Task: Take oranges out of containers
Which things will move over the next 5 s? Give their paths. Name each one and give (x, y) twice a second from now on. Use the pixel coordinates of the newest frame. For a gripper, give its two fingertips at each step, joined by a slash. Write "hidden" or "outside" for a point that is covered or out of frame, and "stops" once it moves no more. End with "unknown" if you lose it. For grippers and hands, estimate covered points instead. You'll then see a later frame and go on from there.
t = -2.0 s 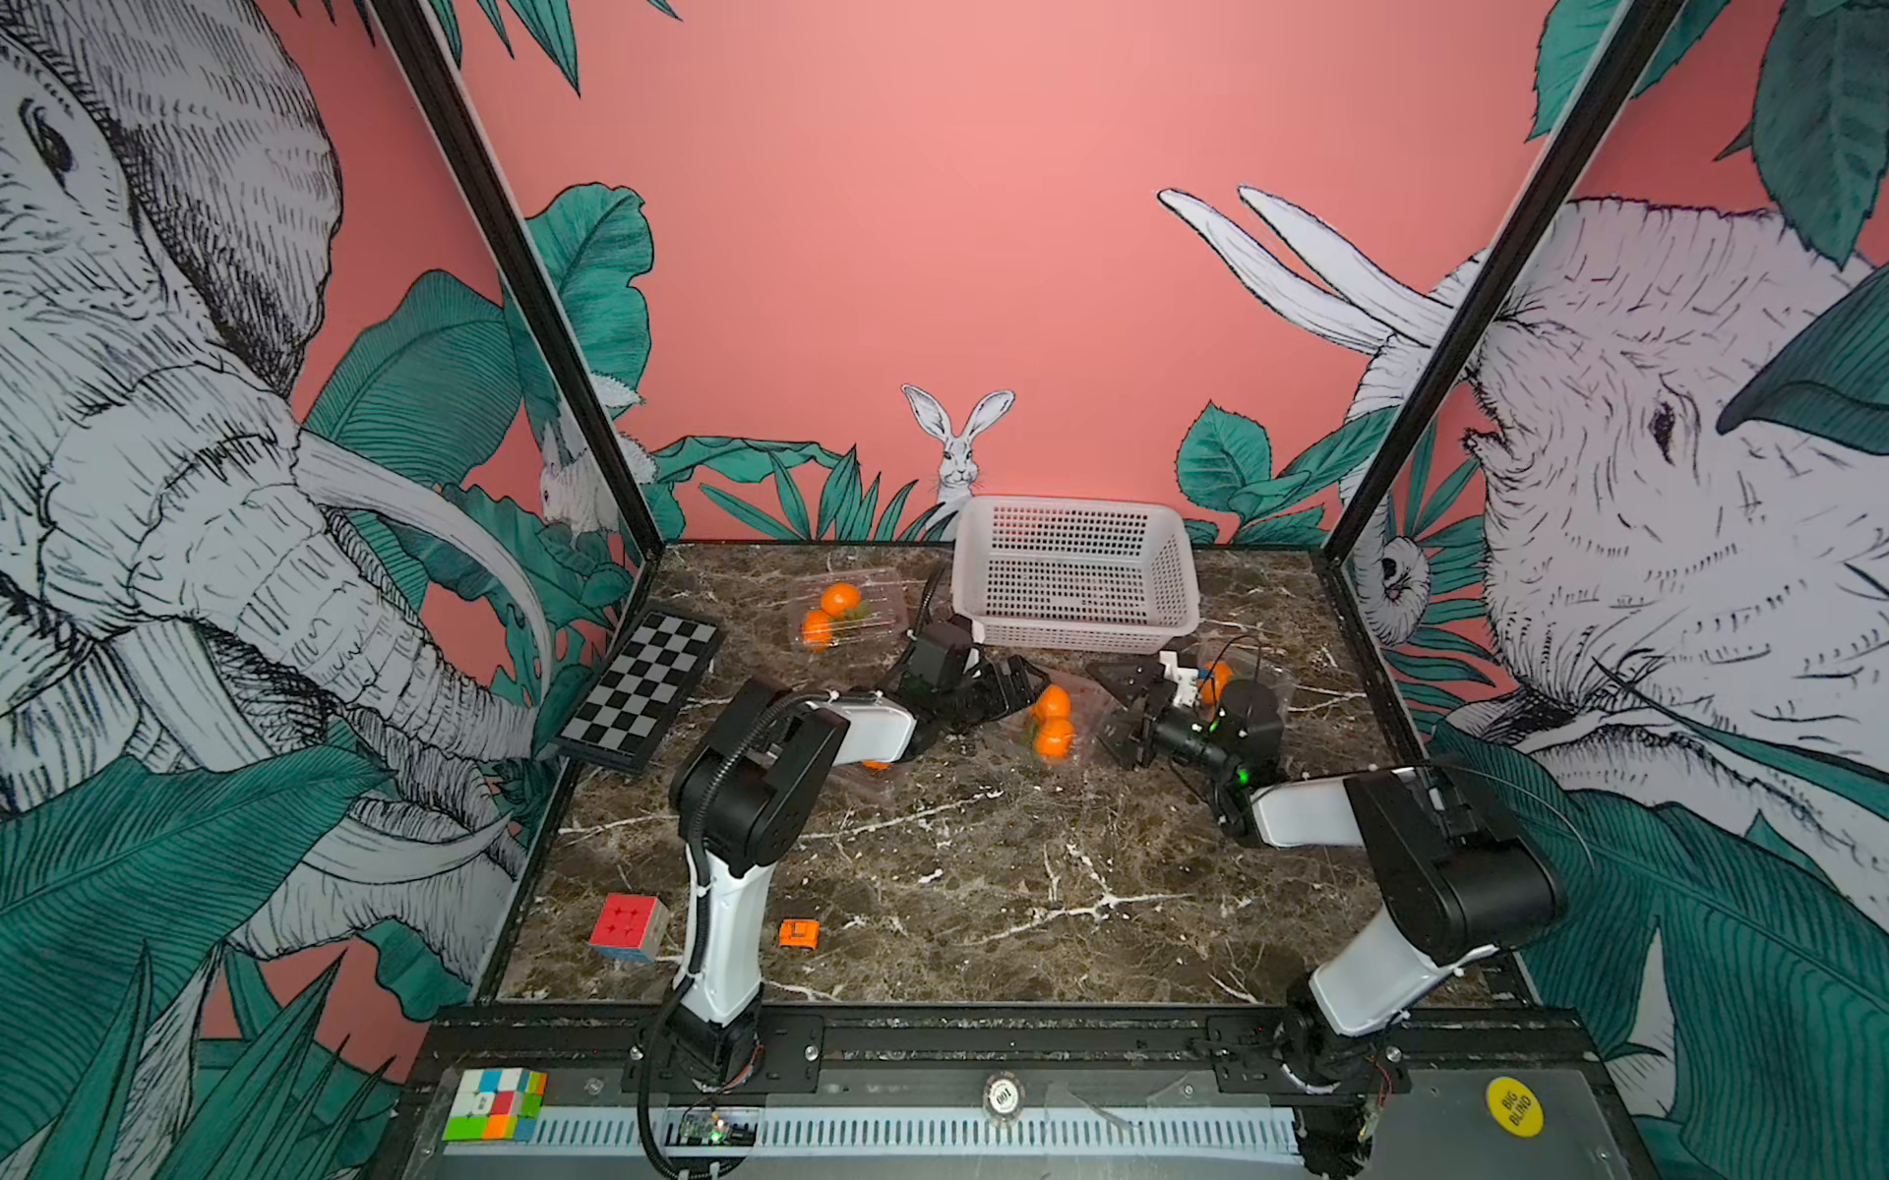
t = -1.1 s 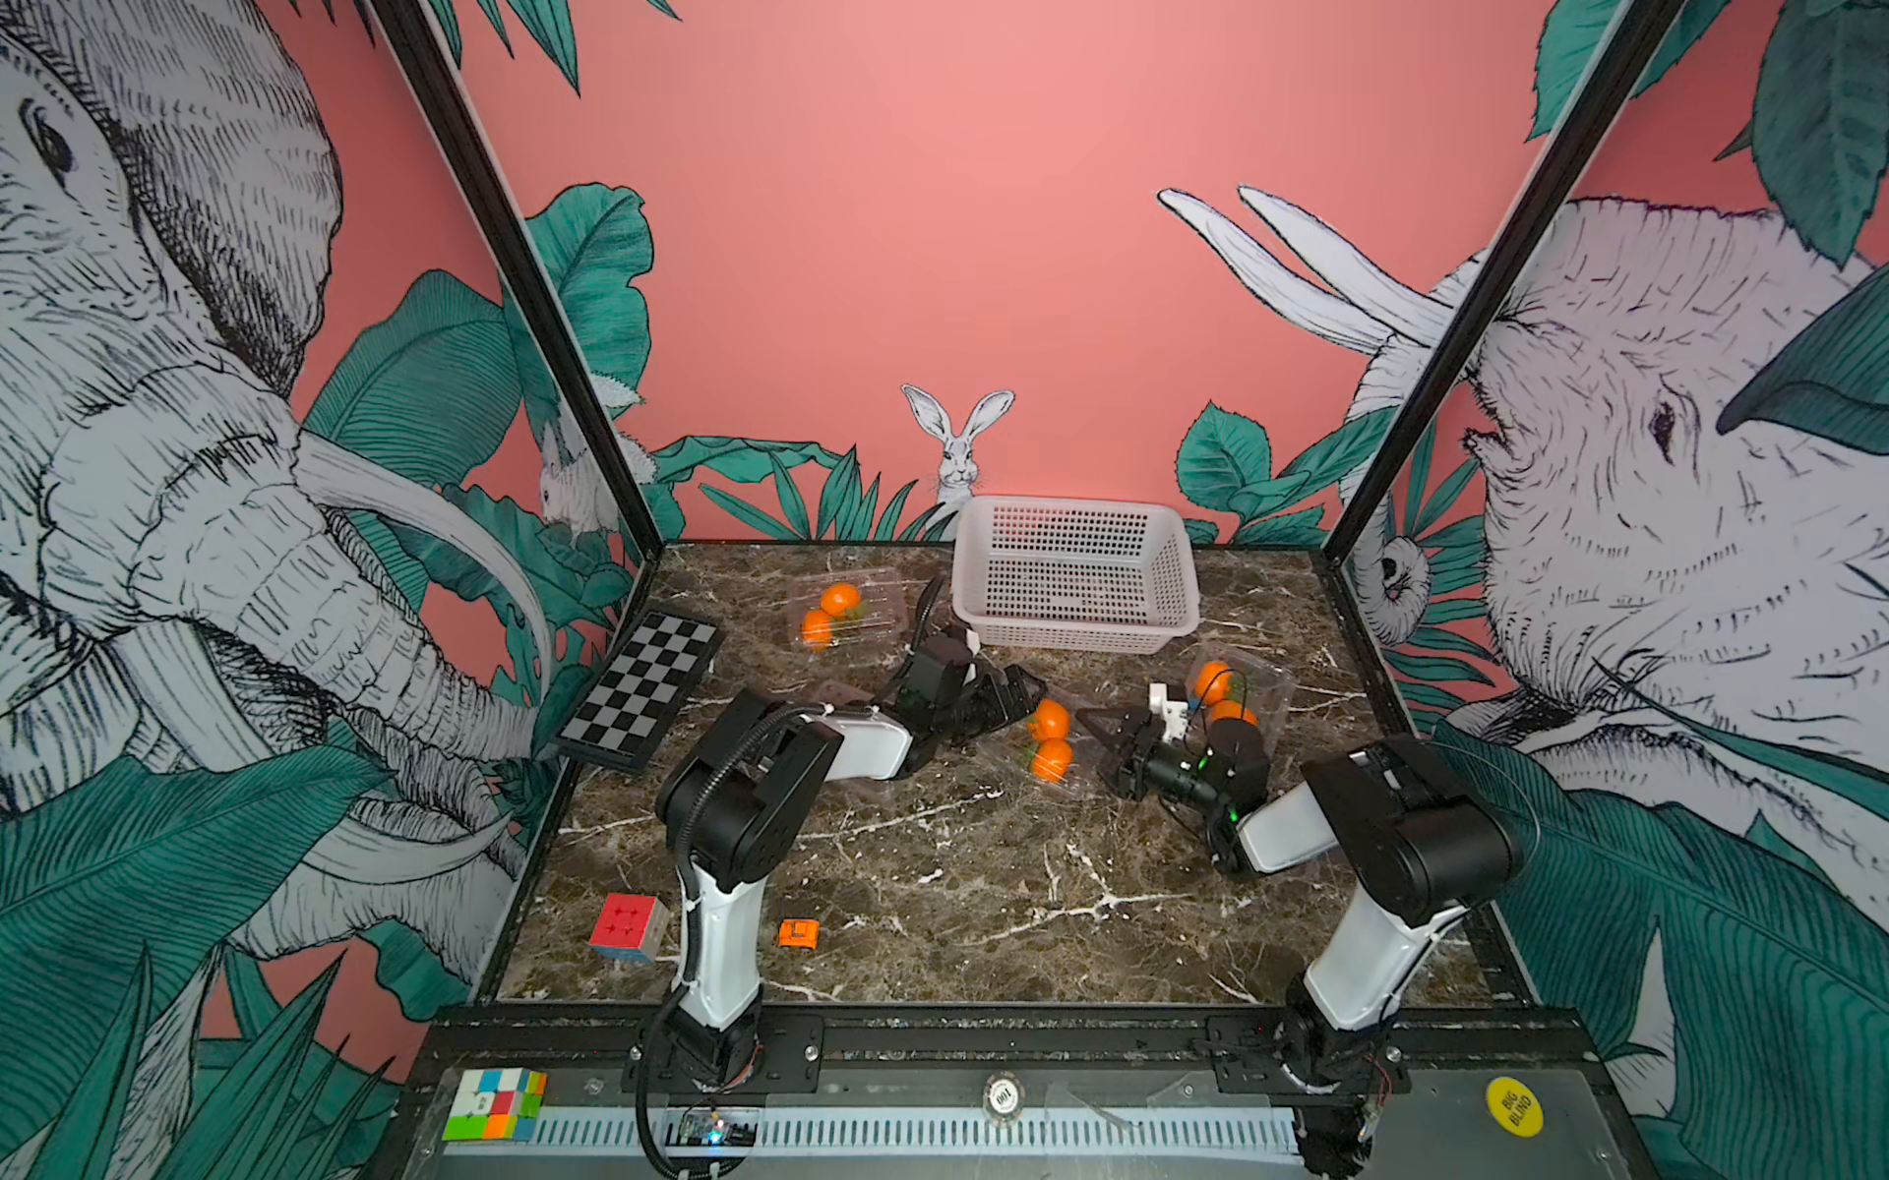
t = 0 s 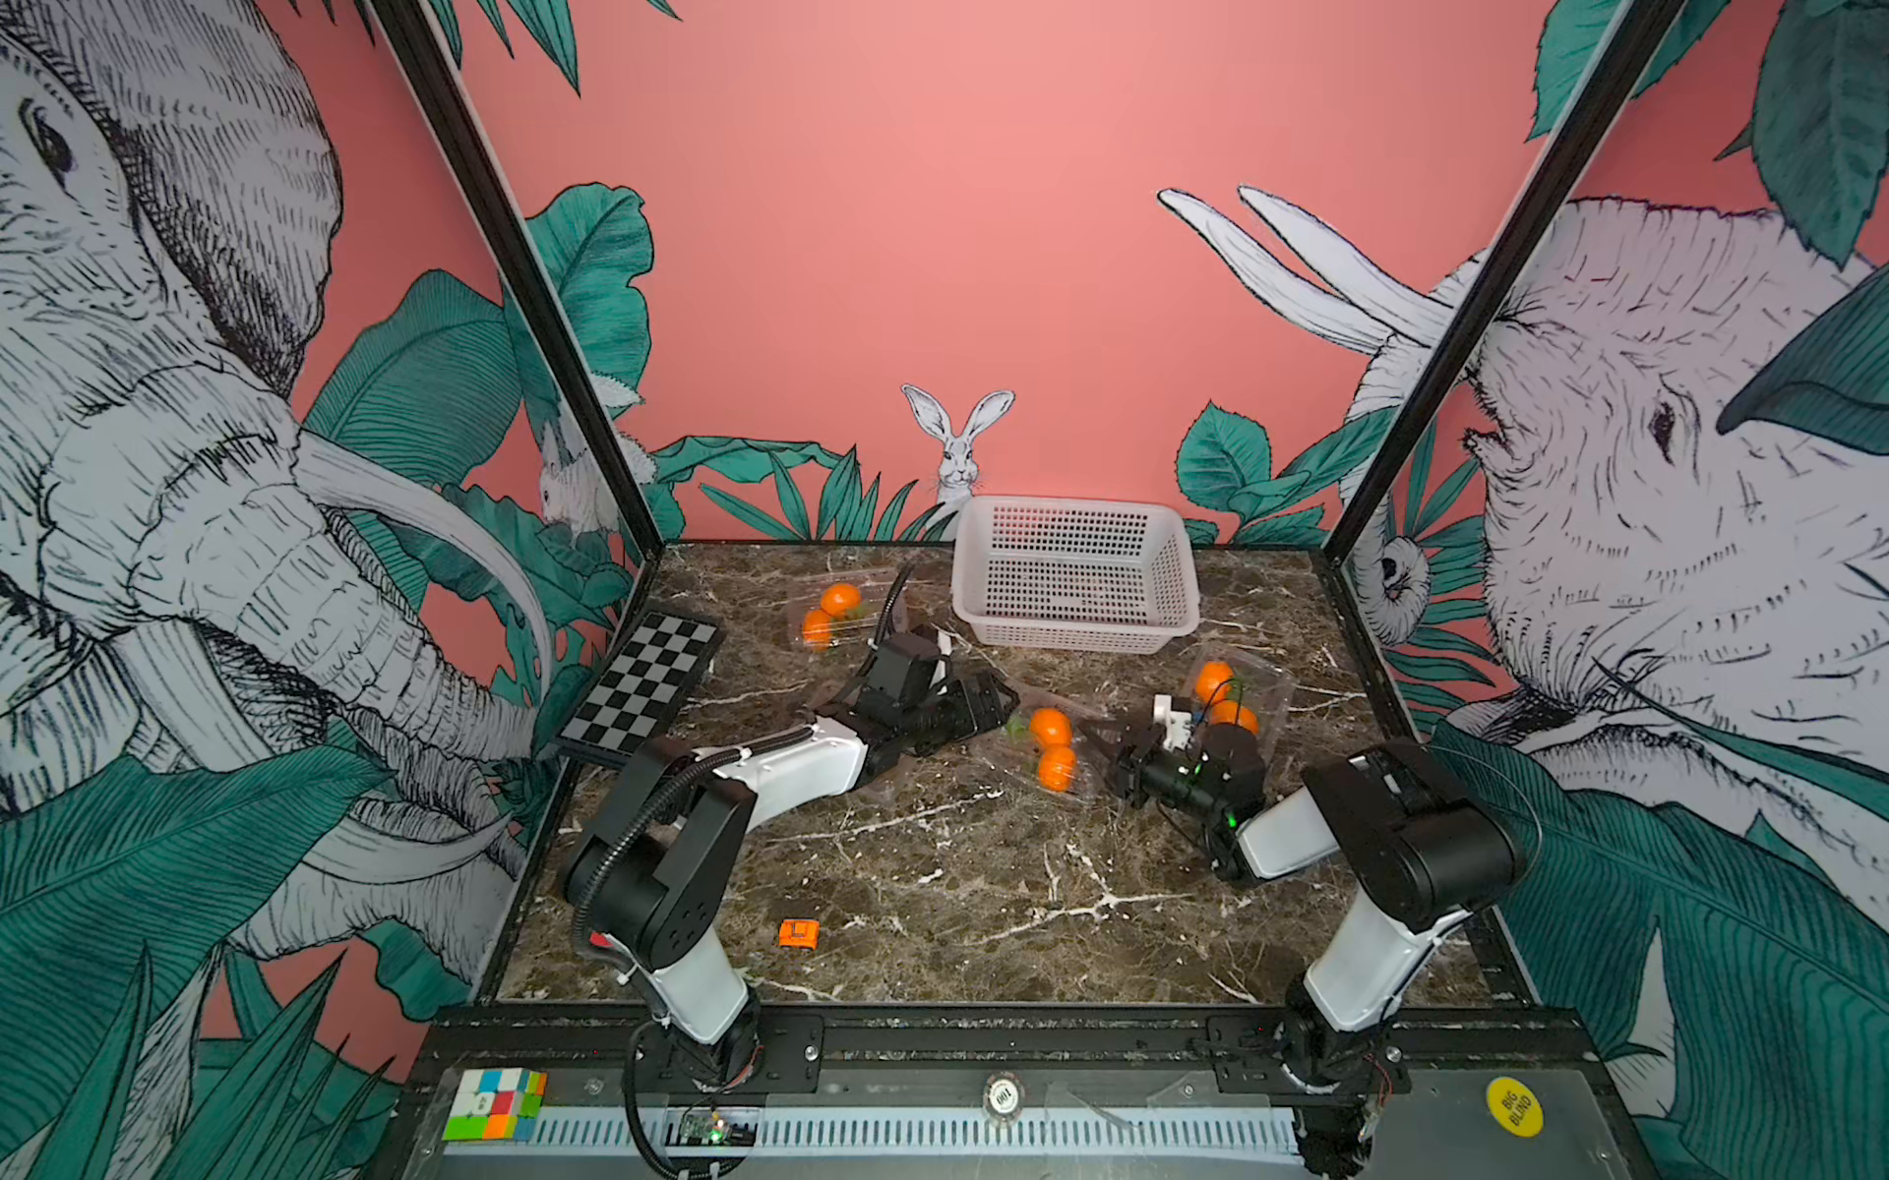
pair of oranges with green leaves: (1051, 746) (1051, 740) (1053, 735) (1051, 735) (1046, 735) (1044, 735) (1043, 734) (1043, 730) (1032, 720) (1020, 709) (1012, 702)
clear plastic clamshell container: (1045, 743) (1045, 737) (1045, 732) (1042, 732) (1037, 732) (1033, 730) (1035, 725) (1037, 721) (1024, 713) (1012, 705) (1003, 699)
robot's left gripper: (964, 722)/(1016, 699) (948, 758)/(996, 732) (973, 787)/(1014, 766) (978, 798)/(1011, 774) (980, 792)/(1009, 766) (979, 788)/(1004, 763) (979, 781)/(1004, 754) stops
robot's right gripper: (1080, 726)/(1081, 745) (1092, 712)/(1090, 729) (1103, 704)/(1100, 720) (1102, 703)/(1099, 719) (1092, 708)/(1089, 724) (1086, 709)/(1082, 728) (1081, 720)/(1078, 739) (1069, 727)/(1068, 749) (1053, 721)/(1051, 746) (1043, 707)/(1040, 732) (1044, 681)/(1036, 706)

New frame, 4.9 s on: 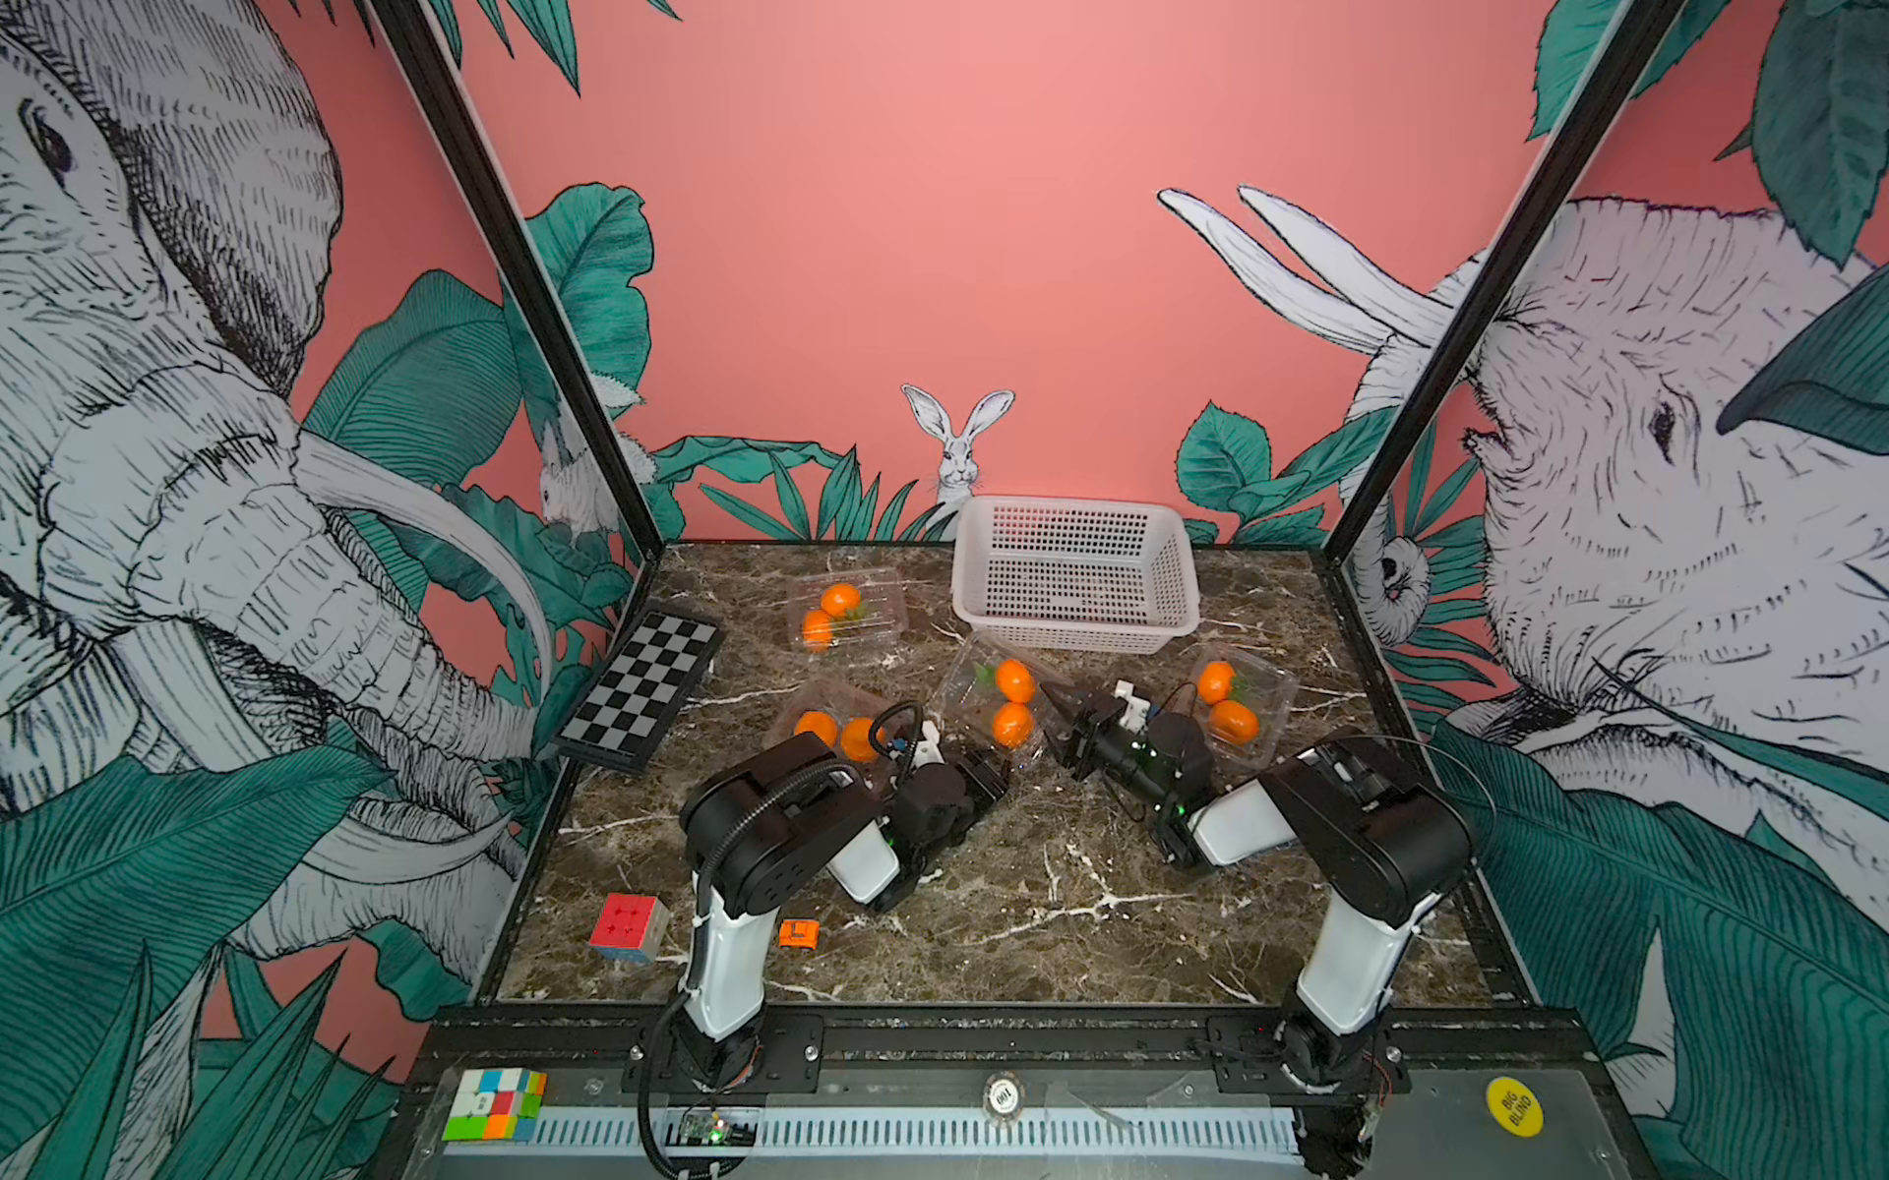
pair of oranges with green leaves: (1012, 702) (1016, 709) (1027, 724) (1034, 726) (1039, 726) (1044, 726) (1063, 730) (1071, 732) (1068, 729) (1064, 719) (1063, 712)
clear plastic clamshell container: (1003, 699) (1009, 704) (1024, 716) (1031, 720) (1036, 720) (1041, 720) (1056, 726) (1063, 729) (1063, 726) (1063, 716) (1063, 709)
robot's left gripper: (992, 774)/(1010, 754) (987, 773)/(1009, 751) (968, 773)/(996, 750) (917, 724)/(977, 698) (962, 665)/(1023, 663) (984, 679)/(1040, 674) (1002, 729)/(1054, 715) (968, 730)/(1025, 712) (1003, 694)/(1058, 683) stops
robot's right gripper: (1043, 685)/(1036, 710) (1043, 690)/(1036, 718) (1080, 721)/(1092, 755) (1068, 754)/(1106, 792) (1054, 745)/(1092, 775) (1058, 724)/(1090, 747) (1066, 686)/(1102, 710) (1111, 700)/(1158, 731) (1064, 741)/(1106, 776) (1058, 704)/(1099, 736) (1063, 708)/(1097, 745)

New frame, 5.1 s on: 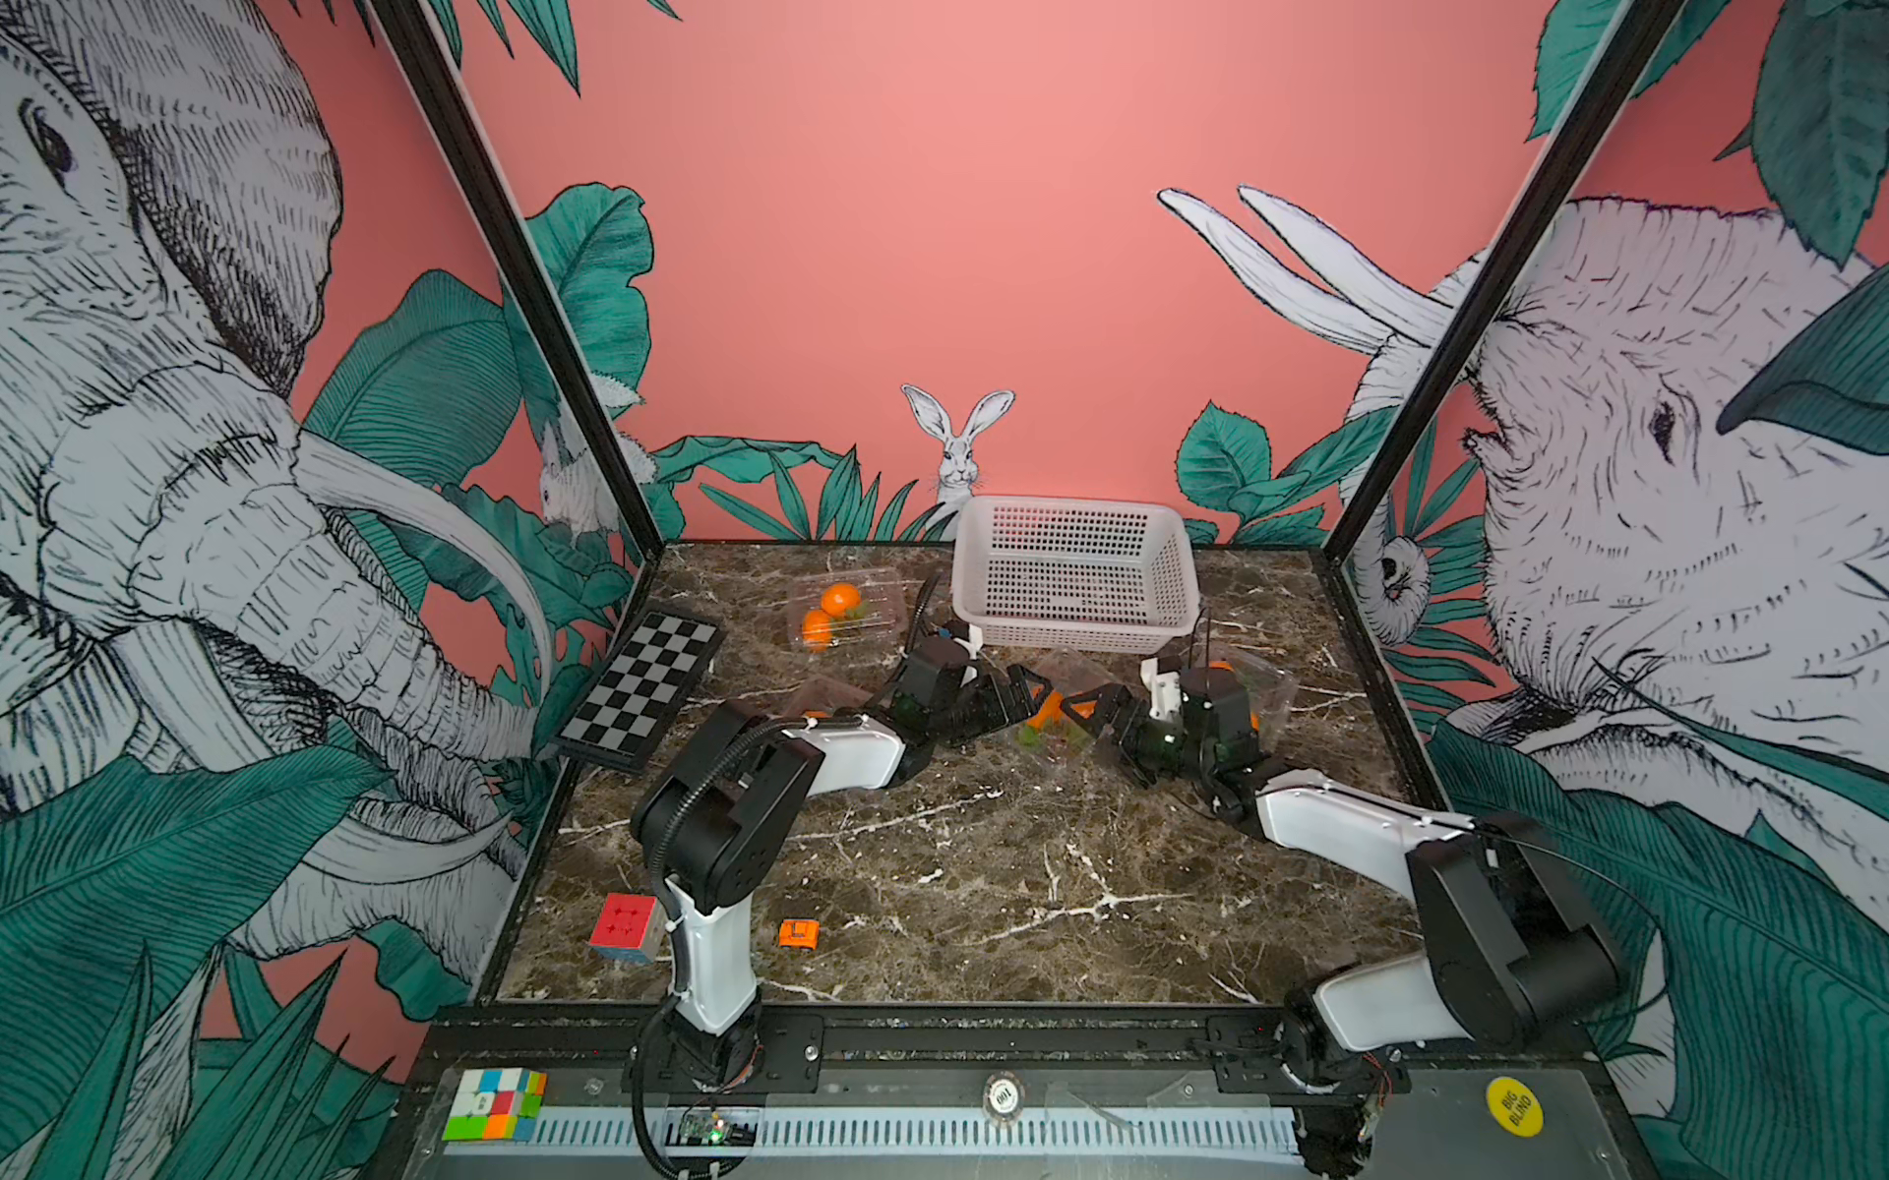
robot's left gripper: (1004, 707)/(1051, 686) (1003, 707)/(1050, 685) (1006, 708)/(1053, 686) (1013, 711)/(1057, 685) (972, 703)/(1015, 672) (965, 759)/(1003, 728) (976, 763)/(1003, 728) (986, 762)/(1007, 726) stops
robot's right gripper: (1062, 705)/(1095, 743) (1060, 696)/(1086, 739) (1060, 687)/(1075, 727) (1055, 686)/(1062, 717) (1064, 700)/(1065, 723) (1064, 675)/(1064, 697) stops

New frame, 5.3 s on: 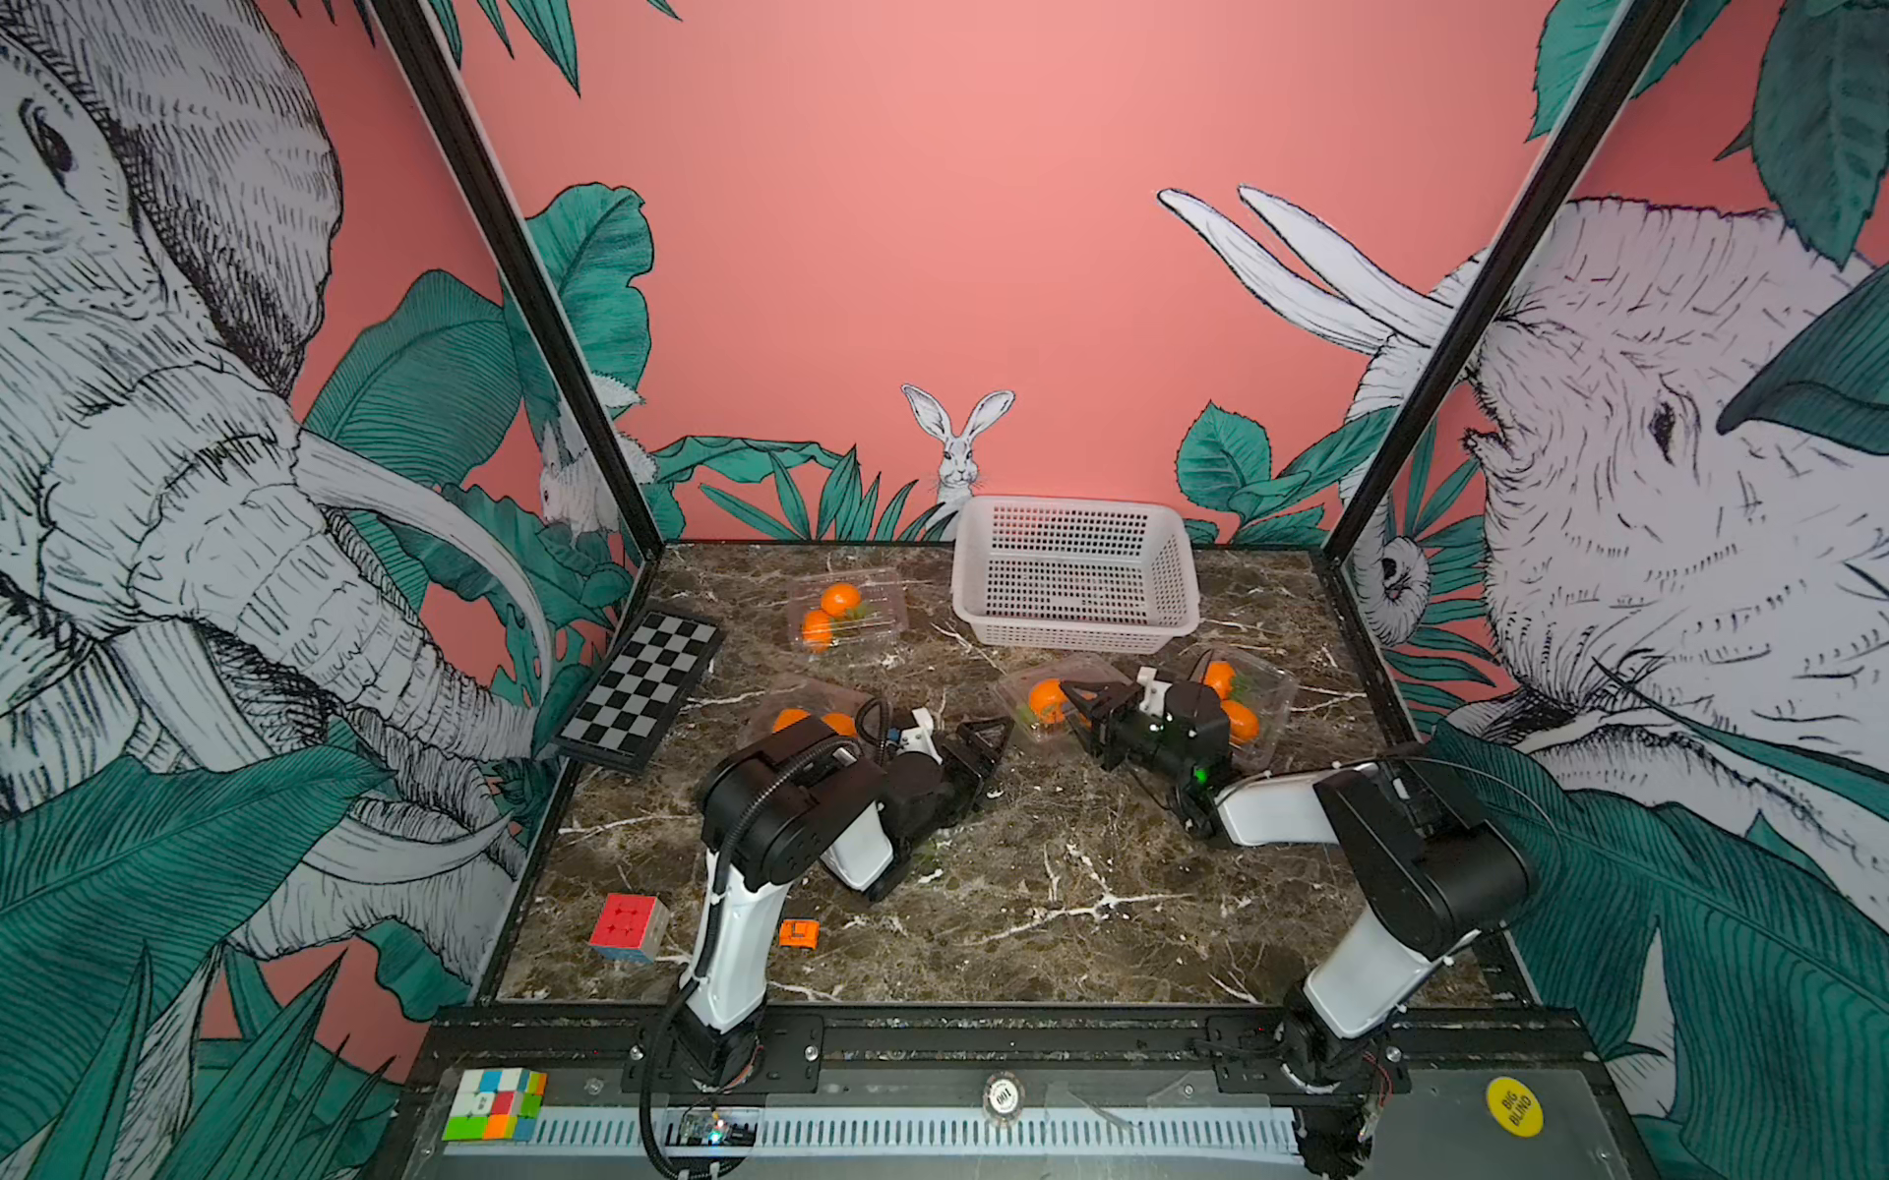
clear plastic clamshell container: (1063, 699) (1060, 699) (1056, 699) (1052, 698) (1042, 695) (1034, 693) (1030, 694) (1030, 704) stops
robot's left gripper: (995, 759)/(1010, 723) (995, 759)/(1009, 723) (995, 759)/(1008, 722) (992, 756)/(1004, 719) (987, 753)/(999, 717) (994, 757)/(1006, 721) (996, 762)/(1009, 727) (979, 769)/(1003, 730) (941, 741)/(984, 700) (929, 761)/(978, 722) (944, 776)/(987, 733)
robot's right gripper: (1061, 685)/(1061, 704) (1057, 687)/(1057, 706) (1052, 691)/(1053, 709) (1038, 678)/(1038, 696) (1025, 678)/(1025, 696) (1000, 679)/(1000, 698) (989, 678)/(989, 702) (1037, 621)/(1044, 657) (1046, 657)/(1092, 688) (1031, 747)/(1077, 747) (1022, 743)/(1054, 739)

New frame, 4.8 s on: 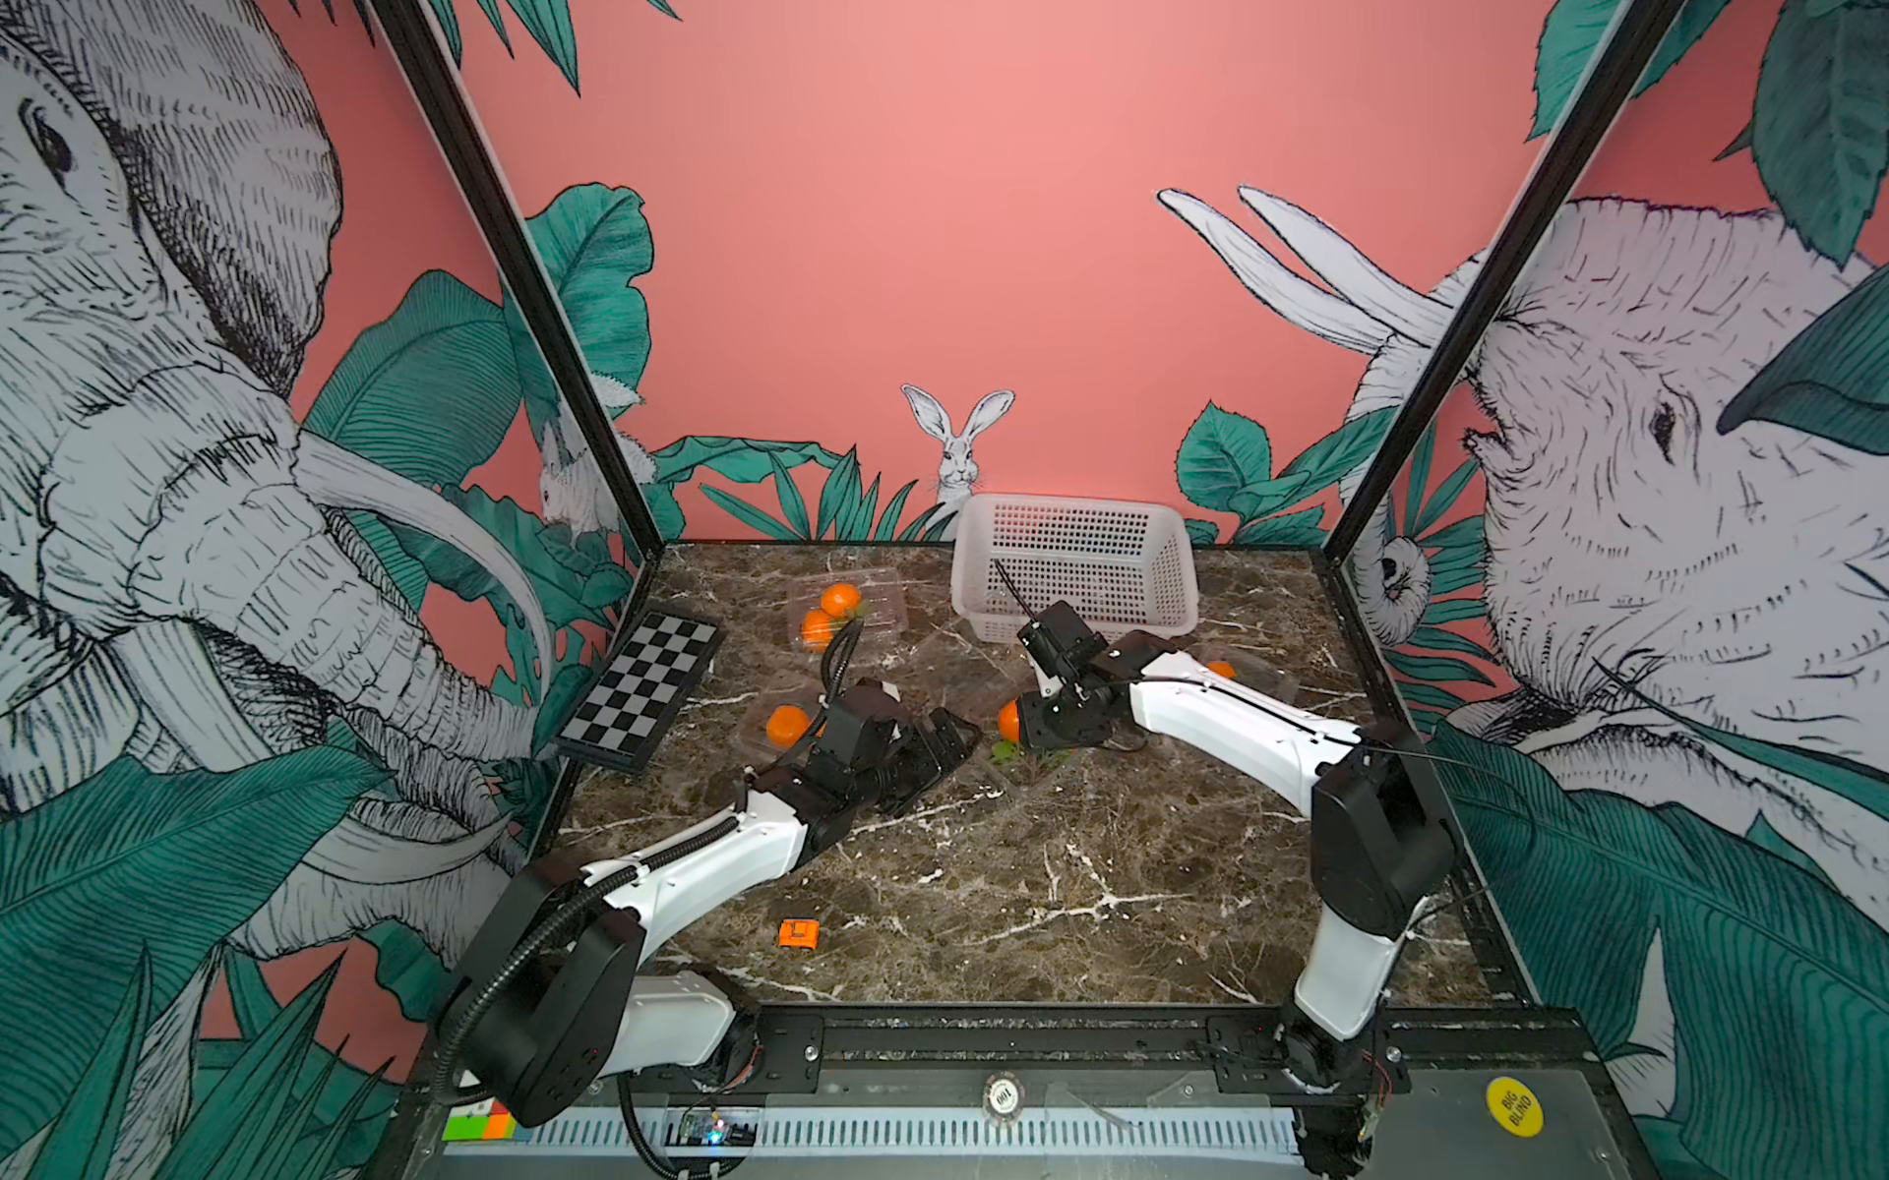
pair of oranges with green leaves: (1036, 729) (1034, 729) (1031, 731) (1030, 732) (1030, 718) (1077, 605) stops
robot's left gripper: (934, 774)/(980, 732) (946, 775)/(988, 732) (924, 779)/(963, 734) (921, 779)/(962, 734) (919, 747)/(963, 707) (942, 665)/(990, 630) (986, 635)/(1033, 601) (996, 640)/(1043, 608) (984, 657)/(1036, 630) (962, 661)/(1020, 638) (935, 694)/(997, 675)
robot's right gripper: (1022, 738)/(1060, 734) (1023, 749)/(1049, 744) (1024, 759)/(1046, 753) (1038, 753)/(1041, 752) (1027, 701)/(1030, 700) (1075, 590)/(1079, 590) (1111, 544)/(1114, 546) (1091, 562)/(1094, 563) (1074, 559)/(1098, 571) (1081, 524)/(1134, 550) (1058, 629)/(1121, 644)

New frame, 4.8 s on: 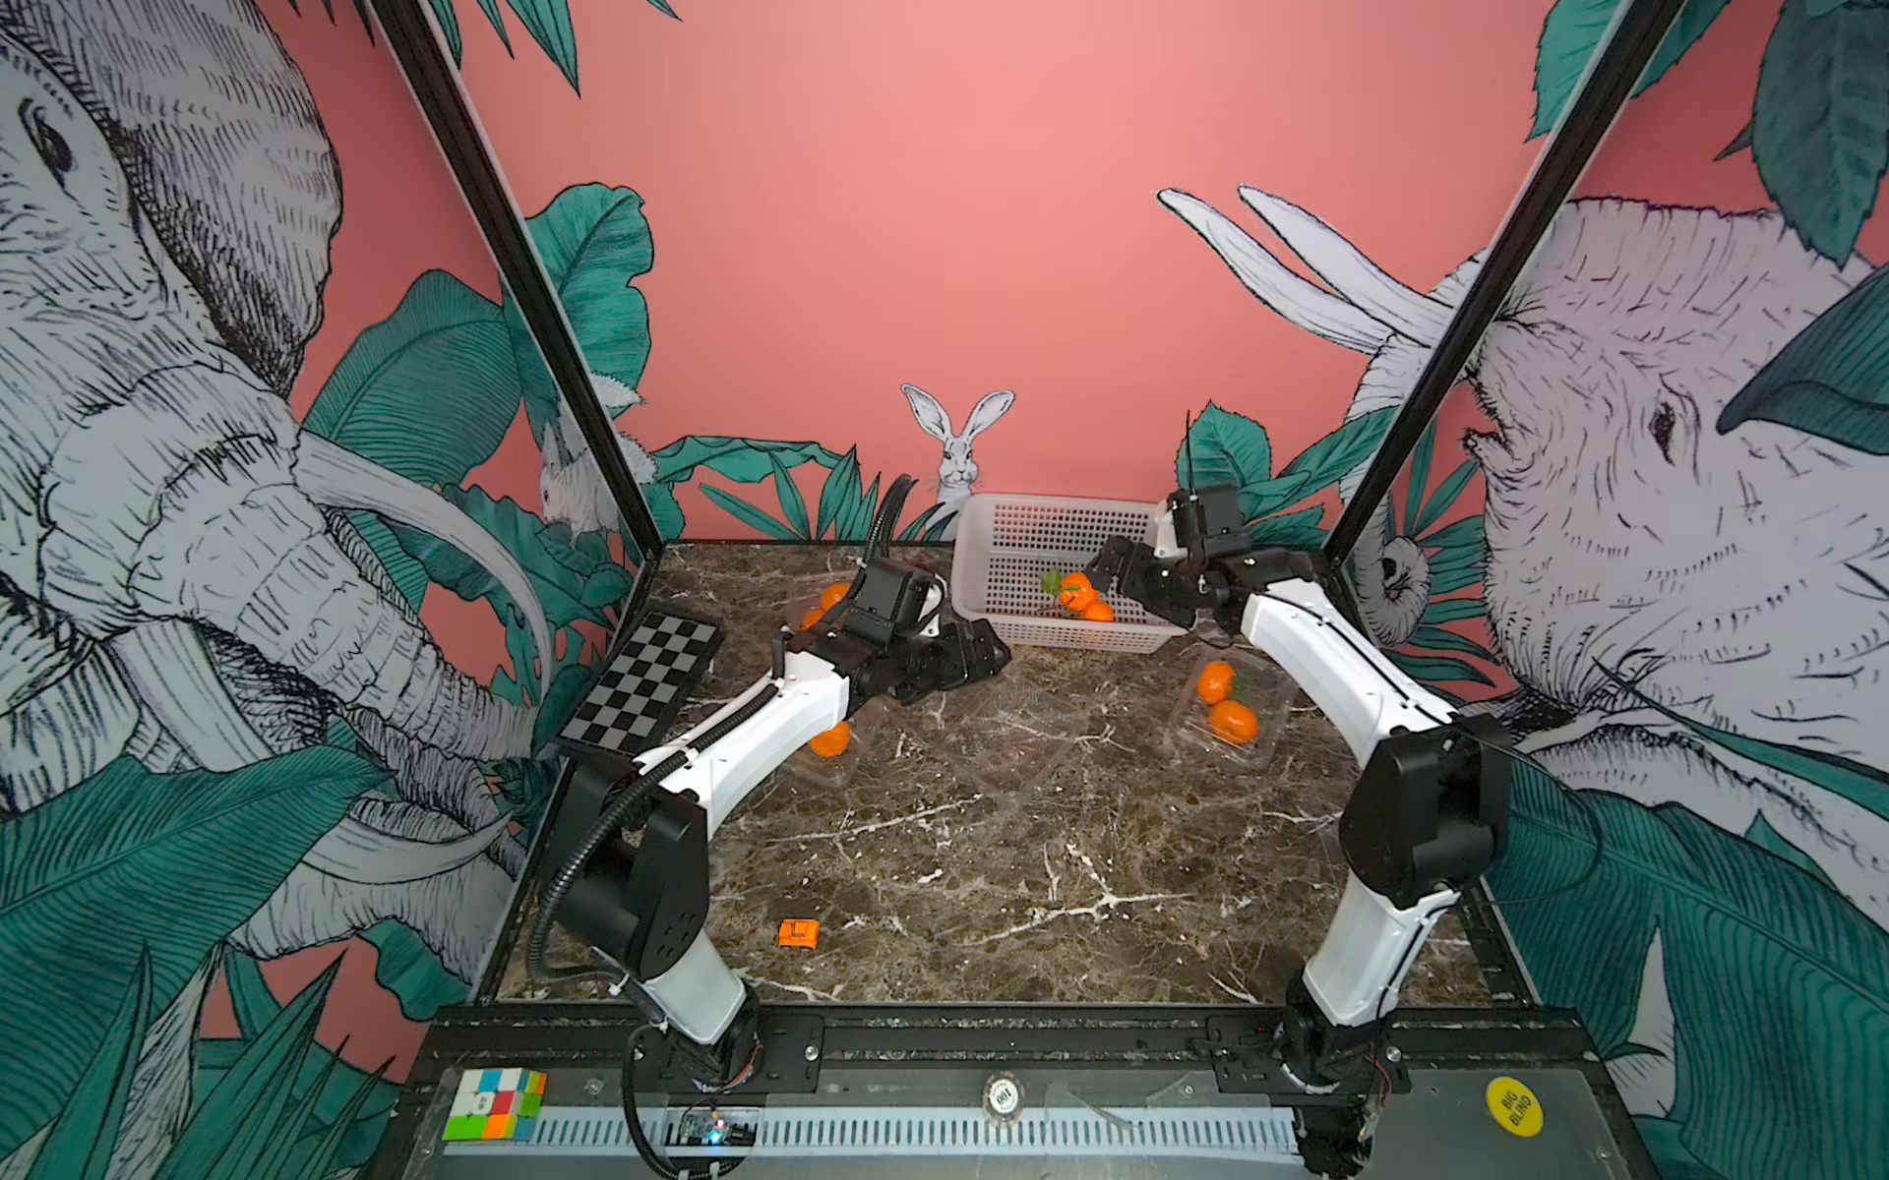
clear plastic clamshell container: (1024, 723) (1024, 723) (1024, 723) (1018, 729) (1021, 684) (1178, 525) (1253, 544) (1278, 560) (1253, 596) stops
robot's left gripper: (950, 676)/(1010, 656) (923, 724)/(985, 704) (918, 738)/(979, 715) (922, 731)/(982, 706) (928, 662)/(988, 636) (993, 620)/(1052, 597) (1026, 635)/(1084, 612) (1031, 649)/(1088, 626) (1031, 652)/(1087, 627) (1022, 660)/(1078, 635) (1020, 687)/(1076, 663)
robot's right gripper: (1087, 570)/(1145, 597) (1020, 688)/(1078, 682) (1034, 710)/(1058, 701) (1050, 719)/(1054, 717) (1076, 673)/(1079, 672) (1234, 583)/(1238, 584) (1307, 616)/(1310, 617) (1322, 602)/(1325, 604) (1290, 631)/(1296, 632) (1273, 624)/(1320, 638) (1243, 660)/(1307, 691)

